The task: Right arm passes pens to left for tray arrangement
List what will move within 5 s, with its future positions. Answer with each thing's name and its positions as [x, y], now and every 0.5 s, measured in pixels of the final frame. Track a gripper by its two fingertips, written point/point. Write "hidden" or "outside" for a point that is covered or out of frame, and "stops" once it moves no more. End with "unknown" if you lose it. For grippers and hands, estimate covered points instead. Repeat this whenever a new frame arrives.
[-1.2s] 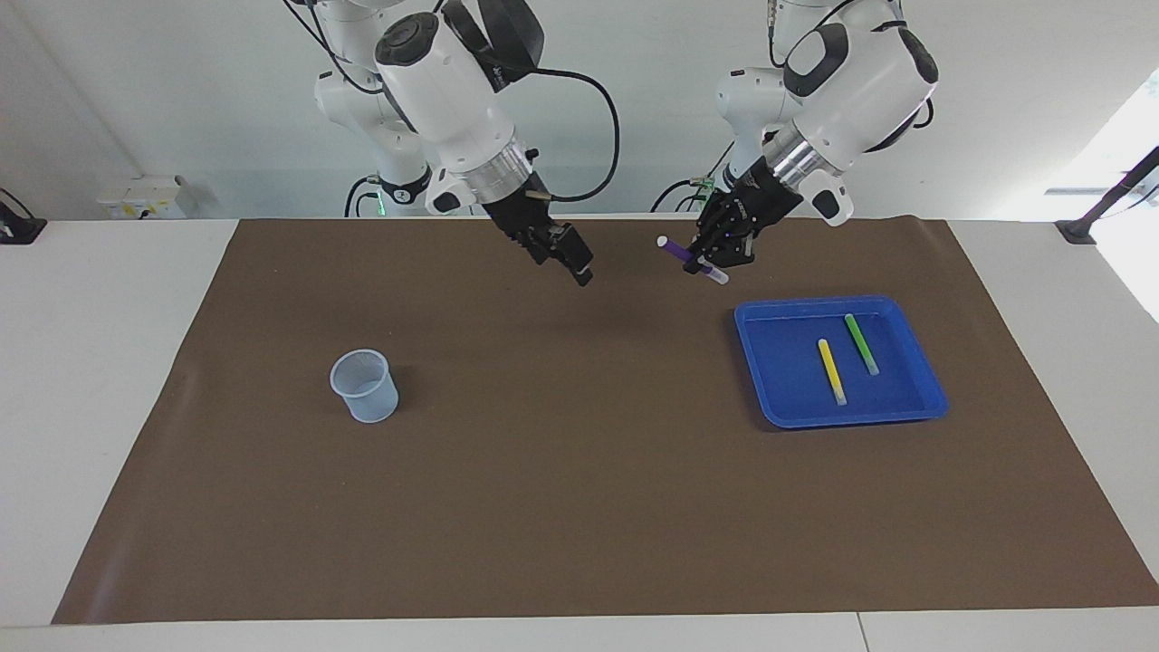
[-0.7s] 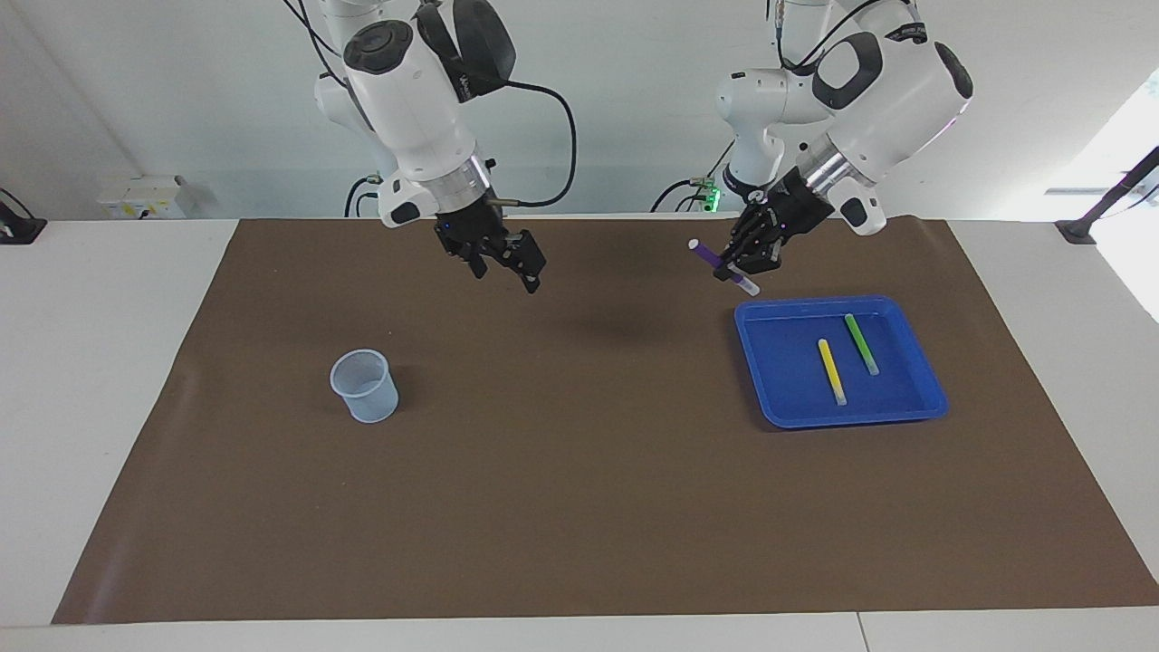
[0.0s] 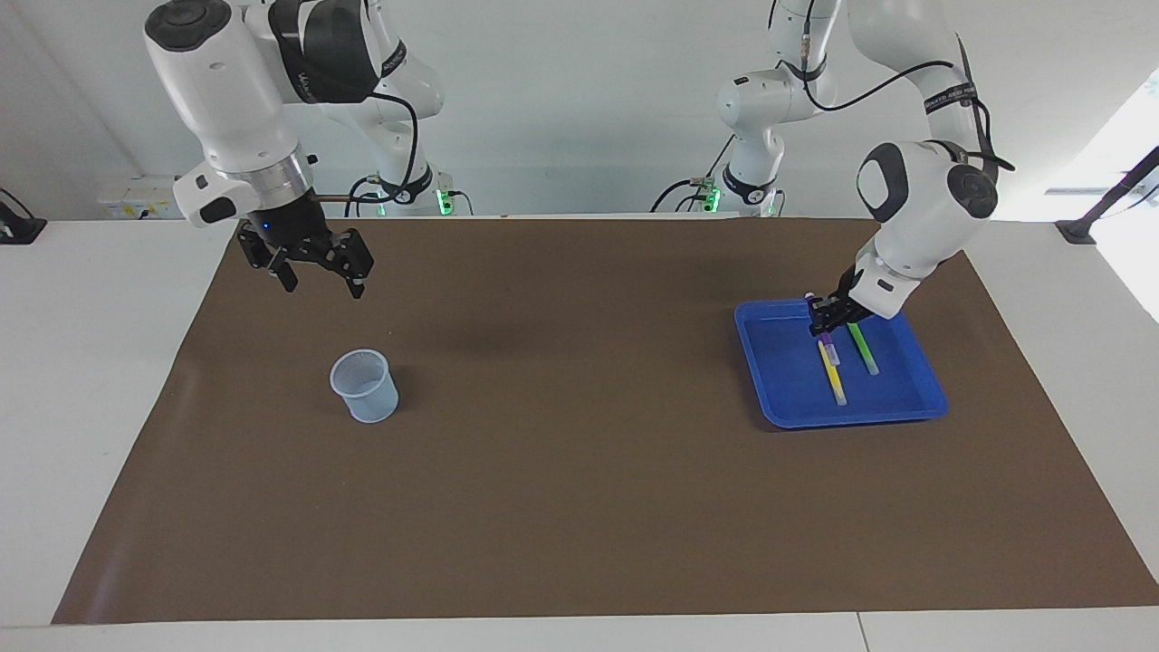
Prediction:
purple pen: [824, 330] [817, 354] [805, 369] stops
robot's left gripper: [816, 332]/[824, 331] [810, 362]/[818, 361] [799, 373]/[807, 373] [793, 373]/[815, 372] [785, 371]/[829, 368] [788, 369]/[832, 366] [824, 322]/[875, 318] [843, 227]/[900, 222] [849, 177]/[909, 173] [830, 227]/[887, 223] [836, 217]/[897, 213]
robot's right gripper: [295, 288]/[357, 294] [284, 265]/[348, 273] [282, 264]/[346, 271] [281, 262]/[344, 270] [256, 250]/[320, 259] [262, 251]/[327, 257] [269, 249]/[333, 257] stops

